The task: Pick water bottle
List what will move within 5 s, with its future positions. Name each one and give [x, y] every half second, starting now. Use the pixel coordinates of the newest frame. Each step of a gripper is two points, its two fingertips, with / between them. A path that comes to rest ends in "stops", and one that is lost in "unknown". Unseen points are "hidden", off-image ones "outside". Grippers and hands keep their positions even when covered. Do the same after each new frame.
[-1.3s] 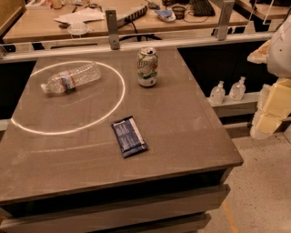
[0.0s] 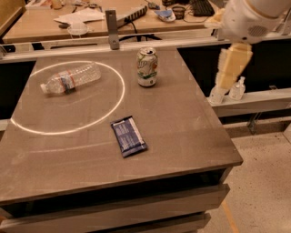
clear plastic water bottle: [73, 79] [73, 79] [73, 79] [73, 79] [73, 79] [73, 79] [73, 79] [73, 79] [73, 79] [73, 76] [87, 65]
robot gripper: [220, 92]/[218, 83] [192, 83]/[190, 74] [176, 76]/[173, 67] [163, 71]/[160, 62] [141, 65]/[139, 57] [124, 75]/[120, 66] [110, 87]/[106, 77] [98, 87]/[93, 76] [85, 84]/[80, 74] [82, 82]/[77, 72] [95, 71]/[88, 63]

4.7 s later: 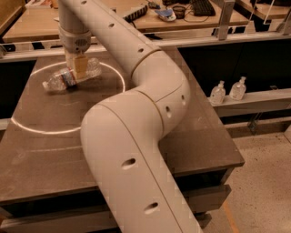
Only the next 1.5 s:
clear plastic water bottle: [74, 76] [94, 60] [112, 48] [123, 40]
white and green 7up can: hidden [147, 67] [156, 67] [165, 66]
robot gripper: [81, 81]/[75, 71] [101, 67]/[95, 60] [118, 56]/[112, 50] [129, 49]/[122, 44]

